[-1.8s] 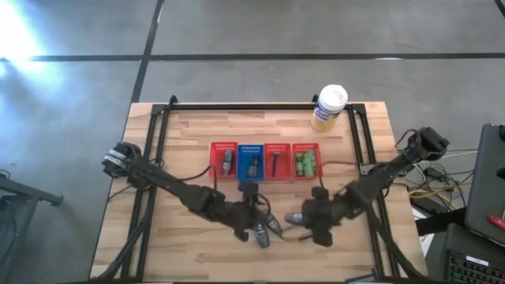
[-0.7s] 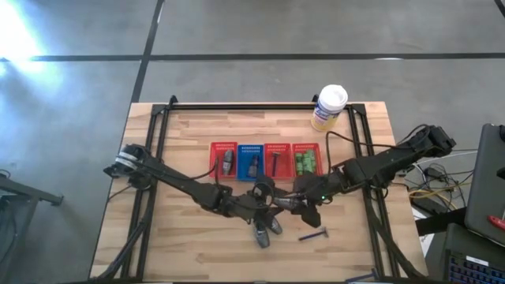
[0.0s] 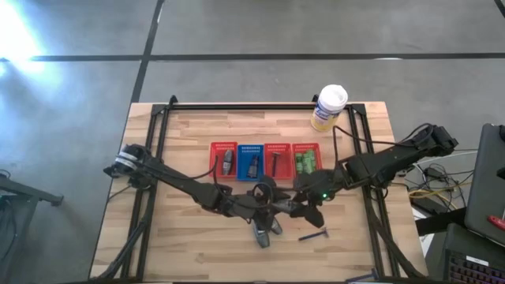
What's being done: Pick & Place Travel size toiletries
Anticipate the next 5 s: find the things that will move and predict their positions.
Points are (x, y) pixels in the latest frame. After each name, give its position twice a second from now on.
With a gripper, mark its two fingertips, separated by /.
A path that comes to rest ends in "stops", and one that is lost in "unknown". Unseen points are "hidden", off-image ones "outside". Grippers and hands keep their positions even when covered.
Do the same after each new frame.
gray roll-on deodorant: (285, 206) (285, 207) (290, 205) (296, 202) (298, 203) (296, 207) (295, 208) (295, 207) (297, 194) (293, 197) (284, 206)
robot's left gripper: (290, 195)/(287, 206) (290, 198)/(288, 206) (290, 196)/(287, 206) (290, 191)/(289, 203) (292, 201)/(288, 214) (297, 201)/(293, 214) (304, 200)/(300, 213) (304, 200)/(300, 211) (298, 189)/(296, 198) (295, 188)/(295, 190) (287, 198)/(287, 200)
robot's right gripper: (291, 217)/(290, 207) (290, 214)/(289, 205) (290, 213)/(289, 204) (296, 212)/(294, 203) (305, 215)/(301, 207) (305, 217)/(301, 208) (305, 217)/(301, 208) (305, 217)/(301, 208) (308, 216)/(304, 204) (312, 206)/(310, 191) (310, 216)/(309, 201)

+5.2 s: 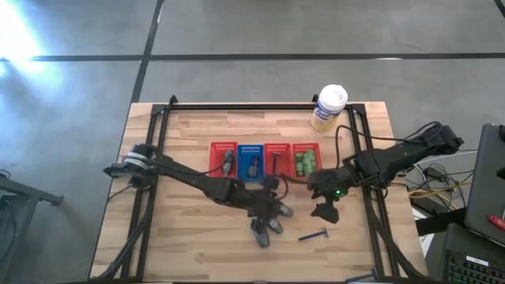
gray roll-on deodorant: (280, 207) (273, 205) (266, 203) (241, 177) hidden hidden (218, 163) (218, 163) (218, 163) (218, 163) hidden
gray roll-on deodorant: (272, 222) (271, 223) (269, 223) (268, 223) (268, 223) (268, 223) (268, 223) (268, 223) (269, 225) hidden (224, 159)
robot's left gripper: (284, 203)/(282, 210) (281, 200)/(275, 214) (279, 200)/(275, 210) (237, 158)/(247, 163) (221, 157)/(233, 158) (219, 156)/(232, 158) (257, 199)/(256, 215) (269, 215)/(265, 229) (269, 216)/(265, 228) (243, 169)/(253, 176) (222, 166)/(232, 166)
robot's right gripper: (311, 215)/(312, 199) (315, 218)/(317, 200) (316, 220)/(317, 201) (317, 207)/(320, 189) (317, 208)/(320, 190) (316, 207)/(319, 189) (318, 218)/(320, 199) (320, 226)/(322, 207) (319, 227)/(322, 208) (317, 223)/(320, 204) (314, 220)/(318, 201)

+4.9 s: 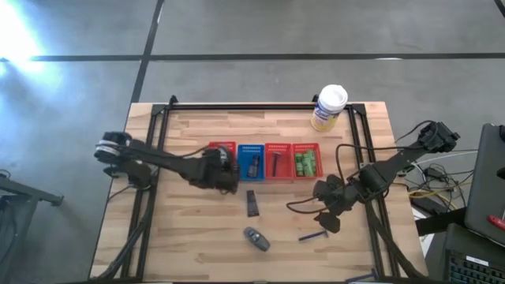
robot's left gripper: (220, 164)/(230, 164) (221, 163)/(232, 163) (227, 178)/(232, 190) (205, 189)/(206, 202) (200, 189)/(200, 202) (205, 199)/(203, 212) (214, 216)/(208, 230) (210, 220)/(203, 233) stops
robot's right gripper: (314, 220)/(318, 201) (314, 220)/(318, 201) (298, 237)/(302, 219) (262, 249)/(271, 232) (254, 255)/(264, 237) (256, 252)/(263, 237) (255, 253)/(262, 239) (251, 245)/(260, 230) (248, 240)/(258, 225) (254, 242)/(263, 227) (260, 255)/(269, 237)

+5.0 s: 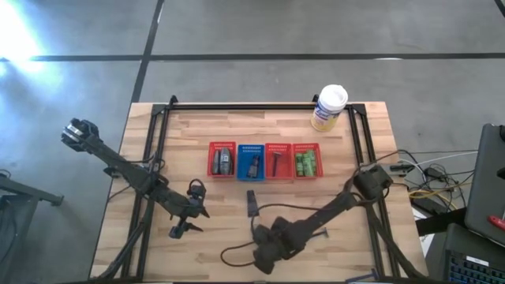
gray roll-on deodorant: hidden hidden (254, 238) (244, 218) (241, 216) (241, 215) (242, 213) (242, 213) (246, 207) (232, 174) (219, 156)
robot's left gripper: (209, 219)/(203, 232) (209, 219)/(203, 232) (213, 220)/(204, 232) (231, 212)/(226, 223) (251, 214)/(246, 224) (253, 212)/(248, 221) (247, 205)/(243, 216) (246, 205)/(242, 215) (245, 202)/(243, 209) (227, 172)/(227, 179) (216, 159)/(220, 162)
robot's right gripper: (260, 255)/(269, 237) (261, 245)/(268, 230) (256, 248)/(261, 238) (243, 229)/(248, 220) (245, 228)/(249, 219) (246, 228)/(249, 218) (246, 228)/(248, 218) (247, 229)/(249, 218) (249, 225)/(252, 212) (266, 200)/(277, 183) (269, 195)/(282, 179)

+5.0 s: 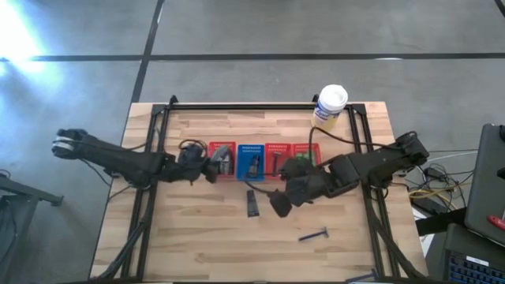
dark toiletry tube: (252, 204) (252, 204) (252, 204) hidden (252, 204) (254, 204) (256, 204) (256, 204) (256, 204) (256, 203) (256, 177)
robot's left gripper: (216, 159)/(220, 162) (210, 160)/(214, 159) (212, 164)/(219, 163) (209, 171)/(213, 180) (196, 183)/(199, 192) (196, 180)/(199, 190) (199, 181)/(201, 192) (226, 194)/(221, 206) (257, 200)/(249, 209) (259, 195)/(251, 201) (249, 193)/(245, 198)
robot's right gripper: (269, 195)/(282, 179) (266, 197)/(279, 180) (267, 202)/(279, 186) (250, 209)/(266, 200) (241, 200)/(257, 193) (245, 199)/(257, 194) (244, 196)/(255, 191) (277, 197)/(294, 188) (297, 191)/(316, 186) stops

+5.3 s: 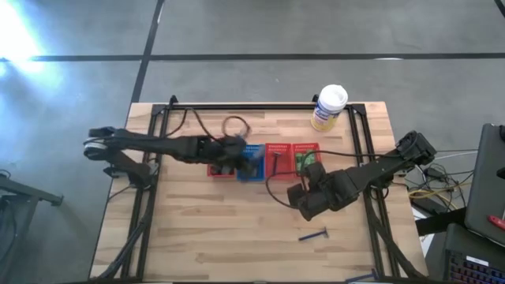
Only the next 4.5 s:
dark toiletry tube: (255, 158) (245, 157) (249, 166) stops
blue disposable razor: (314, 235) (314, 235) (314, 235) hidden hidden hidden hidden hidden hidden (271, 207)
robot's left gripper: (254, 164)/(257, 168) (245, 159)/(250, 159) (243, 166)/(247, 170) (242, 172)/(245, 179) (236, 188)/(236, 196) (236, 187)/(236, 195) (237, 190)/(236, 199) (257, 197)/(253, 205) (278, 204)/(273, 211) (281, 208)/(276, 213)
robot's right gripper: (297, 188)/(312, 183) (295, 187)/(312, 181) (300, 208)/(315, 195) (302, 223)/(314, 210) (319, 247)/(318, 229) (316, 244)/(315, 233) (311, 237)/(311, 236) (288, 223)/(288, 222) stops

